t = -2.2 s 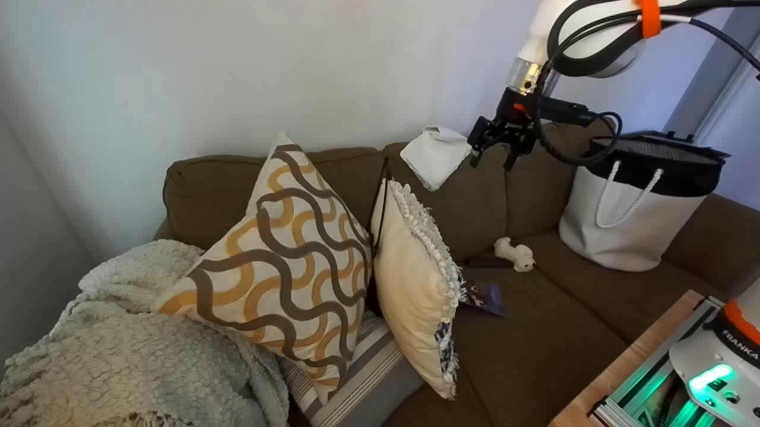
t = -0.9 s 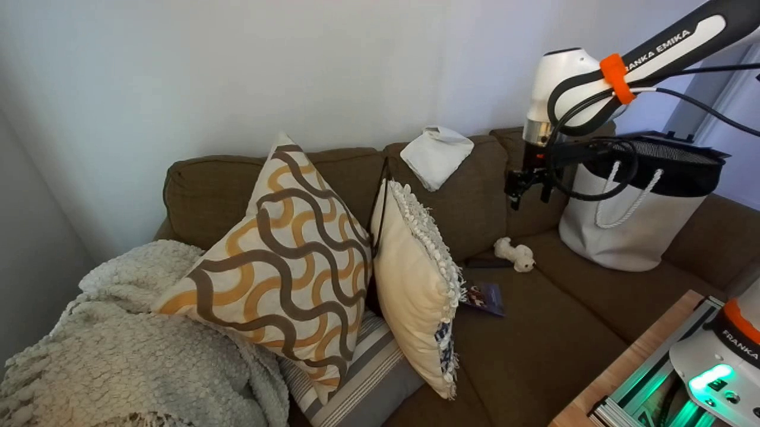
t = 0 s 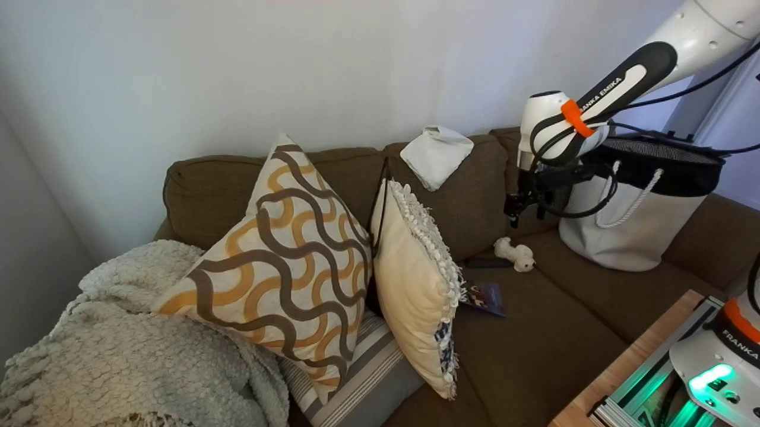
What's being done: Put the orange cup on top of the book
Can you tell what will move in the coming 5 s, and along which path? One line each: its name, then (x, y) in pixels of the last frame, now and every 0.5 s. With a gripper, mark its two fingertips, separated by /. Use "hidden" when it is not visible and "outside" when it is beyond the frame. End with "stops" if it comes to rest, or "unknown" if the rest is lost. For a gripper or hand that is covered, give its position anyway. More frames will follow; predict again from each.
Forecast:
blue book: (476, 297) (476, 297) (476, 297) (476, 297) (480, 296) (488, 294) (496, 292) stops
gripper: (540, 218)/(516, 226) (506, 245)/(489, 255) (481, 268)/(467, 281) (458, 255)/(445, 269) (447, 267)/(435, 282) (456, 282)/(443, 297) (490, 291)/(476, 307) (498, 283)/(485, 301) (452, 277)/(442, 296) (447, 283)/(446, 304) (457, 293)/(463, 312)

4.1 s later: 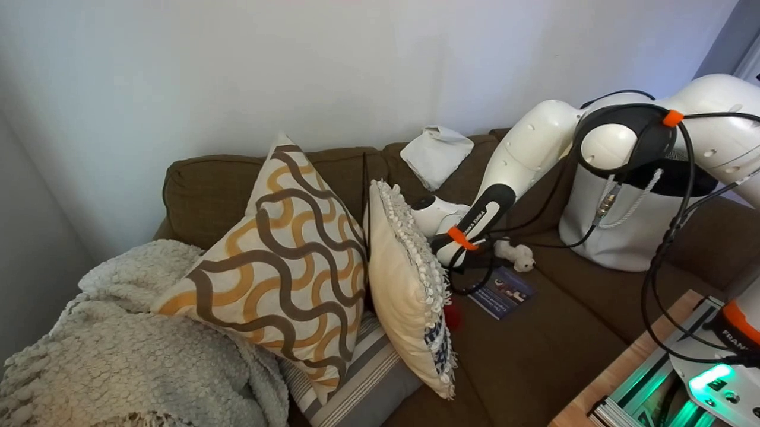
orange cup: (450, 317) (450, 317) (450, 317) (450, 317) (450, 317) (451, 316) (456, 307) (467, 291) (489, 281) (515, 274) (534, 263)
gripper: (448, 277)/(441, 297) (447, 287)/(449, 307) (458, 293)/(464, 312) (450, 289)/(456, 308) (445, 294)/(451, 311) (446, 298)/(451, 311) (458, 287)/(457, 301) (467, 277)/(463, 291) (512, 271)/(502, 282) (537, 261)/(526, 269) (542, 259)/(530, 263)

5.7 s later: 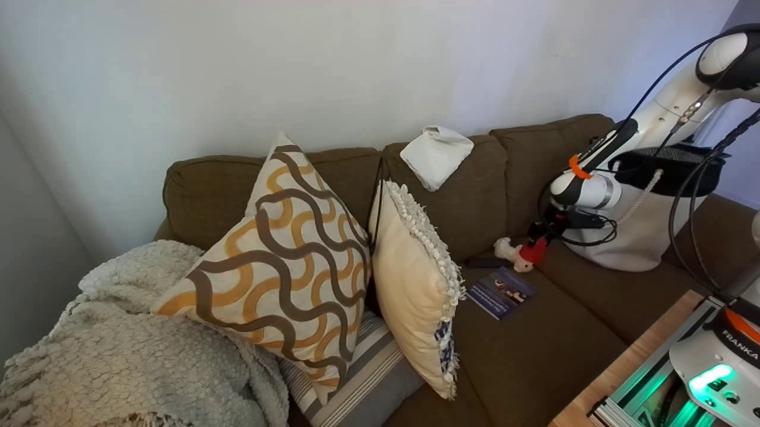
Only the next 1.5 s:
orange cup: (533, 249) (518, 260) (509, 276) (509, 275)
gripper: (544, 246)/(531, 247) (527, 256)/(514, 258) (521, 268)/(504, 272) (541, 259)/(524, 270)

